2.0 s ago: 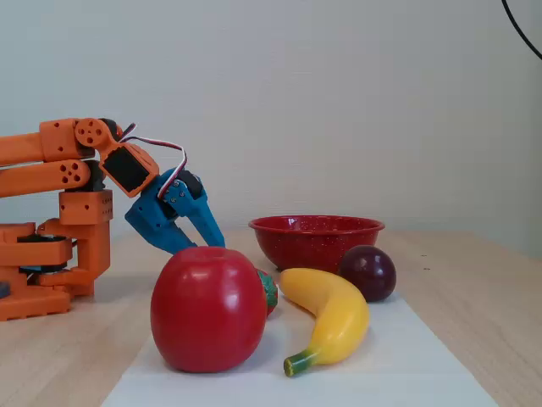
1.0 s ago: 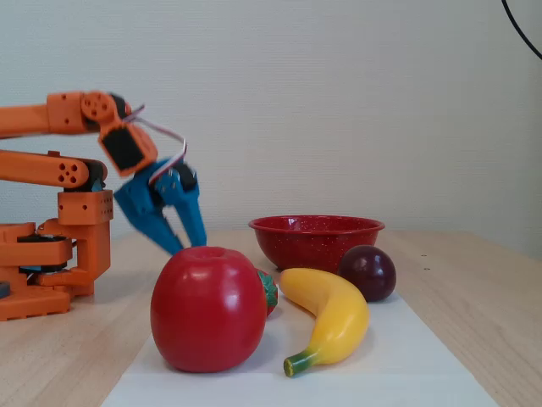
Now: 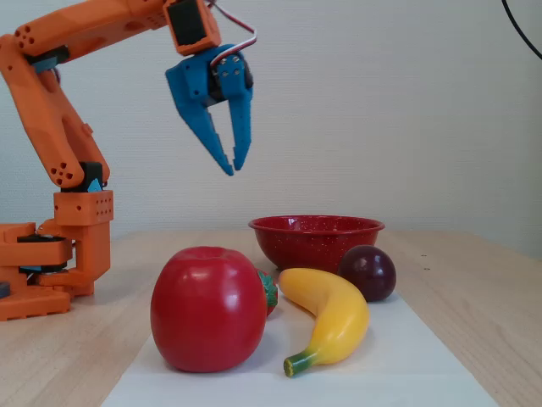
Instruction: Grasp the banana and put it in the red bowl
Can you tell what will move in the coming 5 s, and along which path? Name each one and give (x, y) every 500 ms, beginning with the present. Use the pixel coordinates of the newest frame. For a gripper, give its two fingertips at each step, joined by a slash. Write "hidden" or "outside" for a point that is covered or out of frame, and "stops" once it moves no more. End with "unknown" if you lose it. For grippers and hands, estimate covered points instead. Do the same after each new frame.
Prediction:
yellow banana: (330, 317) (330, 317) (330, 317) (330, 317) (330, 317) (330, 317) (330, 317) (323, 318) (313, 313) (305, 266) (301, 192)
red apple: (208, 309) (208, 309) (208, 309) (208, 309) (208, 309) (208, 309) (208, 309) (208, 309) (206, 309) (191, 307) (191, 307)
blue gripper: (231, 176)/(238, 170) (253, 192)/(268, 189) (263, 230)/(363, 212) (280, 267)/(408, 223) (286, 302)/(423, 257) (290, 322)/(427, 278) (292, 326)/(394, 311) (297, 323)/(373, 323) (301, 315)/(359, 322) (298, 270)/(356, 281) (295, 205)/(345, 203)

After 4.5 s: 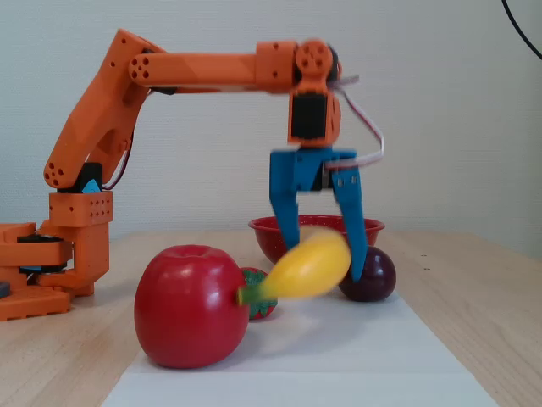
yellow banana: (305, 266) (301, 192) (296, 118) (287, 124) (303, 166) (312, 193) (310, 205) (309, 216) stops
blue gripper: (298, 270)/(356, 281) (295, 205)/(345, 203) (291, 141)/(335, 125) (284, 141)/(318, 121) (300, 180)/(331, 159) (305, 195)/(329, 177) (298, 187)/(314, 175) (291, 178)/(298, 174) (282, 145)/(288, 140) (269, 156)/(275, 149) (256, 190)/(261, 183)

